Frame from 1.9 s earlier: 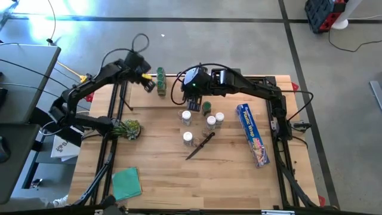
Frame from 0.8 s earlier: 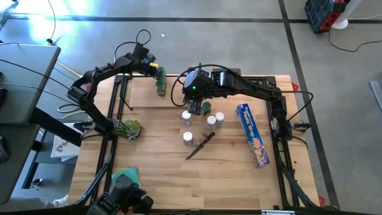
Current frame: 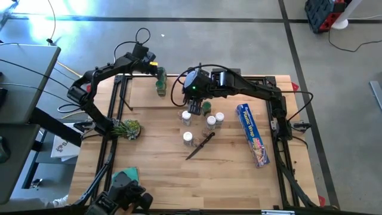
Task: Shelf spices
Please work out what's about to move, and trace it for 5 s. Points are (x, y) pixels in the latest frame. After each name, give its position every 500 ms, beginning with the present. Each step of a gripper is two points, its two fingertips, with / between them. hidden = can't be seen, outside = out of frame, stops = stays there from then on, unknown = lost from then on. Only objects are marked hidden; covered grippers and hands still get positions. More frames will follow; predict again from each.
robot's left gripper: (158, 69)/(158, 69) (158, 71)/(158, 71) (158, 75)/(158, 75) (158, 76)/(158, 76) (156, 77)/(156, 77) (151, 85)/(151, 85) (146, 82)/(146, 82) (135, 103)/(135, 103) (137, 109)/(137, 109) stops
robot's right gripper: (188, 94)/(188, 94) (188, 94)/(188, 94) (188, 94)/(188, 94) (188, 94)/(188, 94) (188, 95)/(188, 95) (187, 97)/(187, 97) (187, 104)/(187, 104) (204, 112)/(205, 110) (199, 115)/(207, 107) (200, 108)/(210, 101) (200, 109)/(210, 103)

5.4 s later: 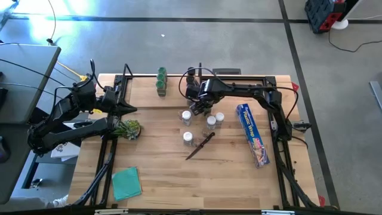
green-lidded spice jar: (206, 109) (206, 112) (196, 130) (182, 146) (169, 154) (165, 155) (165, 154) (167, 158) (167, 152) (169, 148) (164, 133)
robot's left gripper: (137, 110)/(137, 110) (137, 110)/(137, 110) (138, 110)/(138, 110) (143, 115)/(142, 117) (148, 129)/(142, 136) (155, 142)/(147, 149) (165, 150)/(158, 157) (169, 146)/(162, 153) (169, 149)/(160, 158) (170, 147)/(165, 153) (168, 121)/(168, 130)
robot's right gripper: (202, 109)/(210, 104) (205, 109)/(211, 105) (198, 126)/(200, 118) (189, 148)/(186, 140) (177, 157)/(172, 152) (173, 159)/(166, 156) (173, 154)/(166, 151) (174, 160)/(167, 156) (172, 151)/(165, 147) (172, 151)/(165, 145) (167, 147)/(163, 135)

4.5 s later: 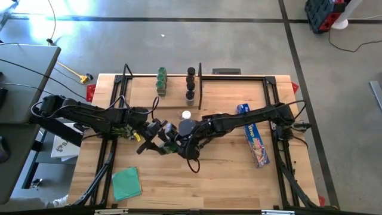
green-lidded spice jar: (169, 148) (164, 133) (159, 117) (155, 105) (156, 104) (156, 101) (155, 98) (156, 98) stops
robot's left gripper: (170, 147)/(165, 153) (168, 121)/(168, 130) (154, 100)/(160, 105) (154, 104)/(161, 105) (154, 104)/(161, 104) (154, 99)/(161, 100) (153, 97)/(160, 97) (154, 97)/(162, 97) (154, 96)/(164, 97) (155, 94)/(165, 95) (153, 91)/(163, 92)
robot's right gripper: (172, 151)/(165, 145) (167, 147)/(163, 135) (169, 133)/(174, 120) (172, 134)/(176, 121) (172, 135)/(176, 122) (174, 137)/(177, 124) stops

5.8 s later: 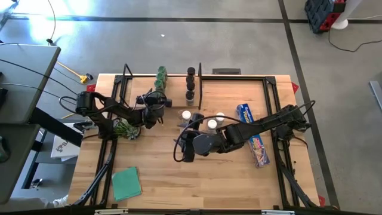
robot's left gripper: (153, 88)/(163, 90) (154, 89)/(164, 91) (151, 86)/(161, 90) (154, 110)/(156, 112) (158, 104)/(158, 104) (159, 101)/(159, 101) (164, 105)/(164, 105) (149, 94)/(149, 94) (152, 90)/(152, 90) stops
robot's right gripper: (174, 139)/(177, 126) (174, 139)/(178, 126) (175, 139)/(178, 126) (176, 139)/(180, 127) (176, 139)/(179, 126) (176, 140)/(179, 127) (176, 140)/(179, 127) (177, 142)/(180, 130) (177, 142)/(180, 129) (177, 142)/(181, 130) (180, 143)/(184, 130)

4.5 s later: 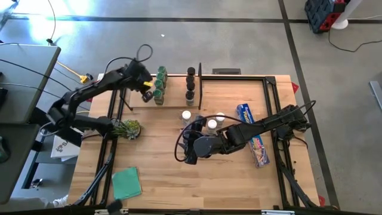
robot's left gripper: (150, 88)/(150, 88) (153, 89)/(153, 89) (153, 88)/(153, 88) (155, 88)/(155, 88) (156, 87)/(156, 87) (148, 87)/(148, 87) (145, 102)/(145, 102) (152, 103)/(152, 103) (155, 101)/(155, 101) (151, 102)/(151, 102) (151, 101)/(151, 101)
robot's right gripper: (177, 142)/(181, 130) (180, 143)/(184, 130) (180, 142)/(184, 130) (180, 142)/(184, 130) (180, 142)/(184, 130) (180, 142)/(184, 129) (179, 138)/(183, 126) (176, 137)/(180, 125) (176, 137)/(180, 125) (167, 132)/(171, 120) (159, 116)/(161, 108)

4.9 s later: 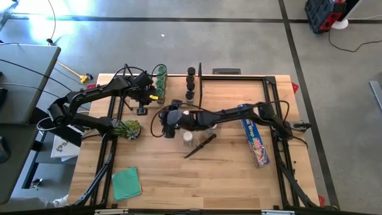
robot's right gripper: (160, 119)/(162, 109) (159, 105)/(160, 104) (160, 98)/(160, 98) (160, 97)/(160, 97) (161, 96)/(161, 96) (159, 103)/(159, 103) (160, 117)/(160, 117) (161, 115)/(161, 115) (168, 132)/(168, 132) (183, 140)/(186, 135) (181, 144)/(186, 131)

